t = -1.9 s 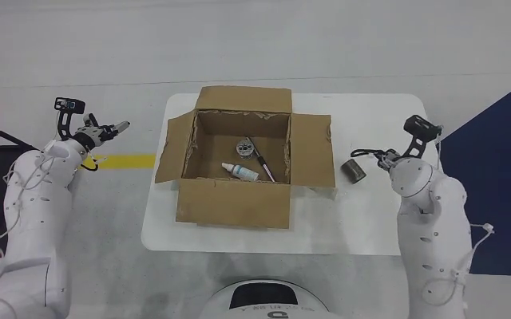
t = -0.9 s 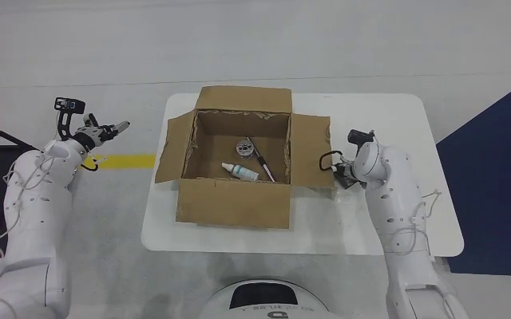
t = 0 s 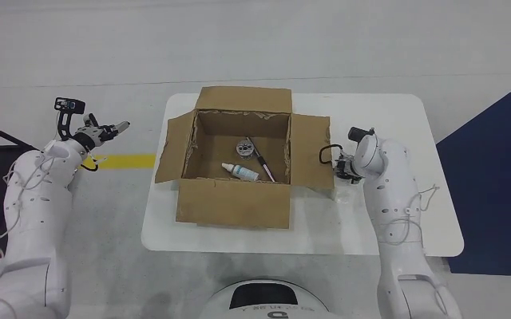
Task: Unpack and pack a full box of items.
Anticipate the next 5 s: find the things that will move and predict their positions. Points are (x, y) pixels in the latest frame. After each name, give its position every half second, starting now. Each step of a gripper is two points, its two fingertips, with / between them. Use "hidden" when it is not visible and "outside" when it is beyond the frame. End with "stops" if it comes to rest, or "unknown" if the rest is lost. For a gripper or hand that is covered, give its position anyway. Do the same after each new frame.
dark metal cylinder: (346, 170) (347, 164) (354, 145) (342, 128) (274, 121) hidden hidden hidden (273, 144) stops
robot's right gripper: (336, 169)/(356, 175) (343, 163)/(354, 168) (354, 152)/(363, 159) (337, 127)/(346, 131) (262, 135)/(276, 131) (264, 152)/(276, 144) (262, 145)/(275, 139) (251, 135)/(274, 127) (307, 117)/(336, 124) (319, 132)/(339, 148) (326, 120)/(322, 137)

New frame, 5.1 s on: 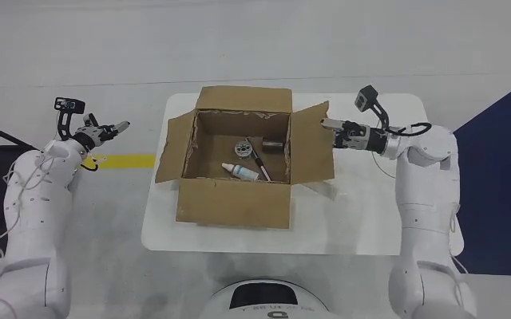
robot's left gripper: (92, 118)/(129, 123) (92, 118)/(129, 123) (96, 123)/(135, 131) (122, 121)/(157, 144) (141, 127)/(170, 154) (145, 126)/(171, 149) (152, 98)/(175, 125) (167, 107)/(192, 137) (172, 102)/(197, 133) (186, 109)/(210, 145) (162, 87)/(190, 120)
robot's right gripper: (321, 121)/(317, 138) (283, 124)/(294, 133) (247, 131)/(271, 135) (258, 127)/(288, 134) (268, 127)/(296, 135) (272, 129)/(298, 138) (274, 130)/(299, 139) (290, 132)/(311, 144) (292, 133)/(316, 142) stops

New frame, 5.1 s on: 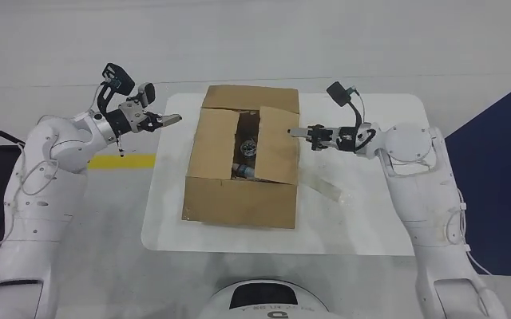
robot's left gripper: (152, 86)/(181, 119) (151, 87)/(179, 119) (151, 87)/(179, 119) (151, 87)/(179, 119) (151, 87)/(179, 119) (151, 87)/(179, 119) (151, 87)/(179, 119) (151, 87)/(179, 119) (144, 97)/(173, 136) (171, 138)/(179, 186) (174, 140)/(176, 192)
robot's right gripper: (287, 131)/(310, 138) (246, 115)/(277, 120) (238, 116)/(265, 120) (308, 77)/(307, 95) (307, 77)/(310, 105) (290, 72)/(293, 100) (300, 77)/(286, 99) (283, 106)/(281, 125) stops

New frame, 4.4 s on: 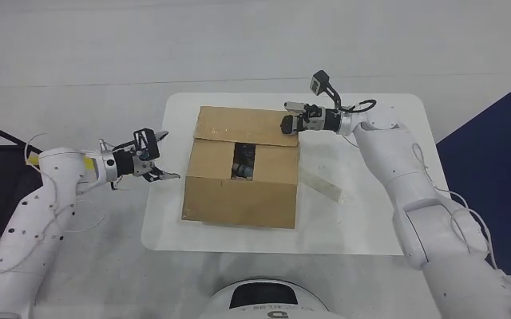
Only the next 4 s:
brown cardboard box: (243, 166) (243, 166) (243, 166) (243, 166) (244, 156) stops
robot's left gripper: (166, 130)/(179, 177) (176, 144)/(177, 195) (177, 144)/(175, 193) (186, 138)/(188, 187) (172, 117)/(185, 168) (179, 109)/(197, 155) (164, 91)/(188, 138) (154, 78)/(182, 128) (157, 78)/(185, 124)
robot's right gripper: (284, 105)/(282, 125) (284, 105)/(282, 125) (284, 105)/(282, 125) (284, 105)/(282, 125) (284, 105)/(282, 125) (284, 105)/(282, 125) (299, 108)/(281, 123) (311, 127)/(295, 139) (293, 121)/(287, 140)

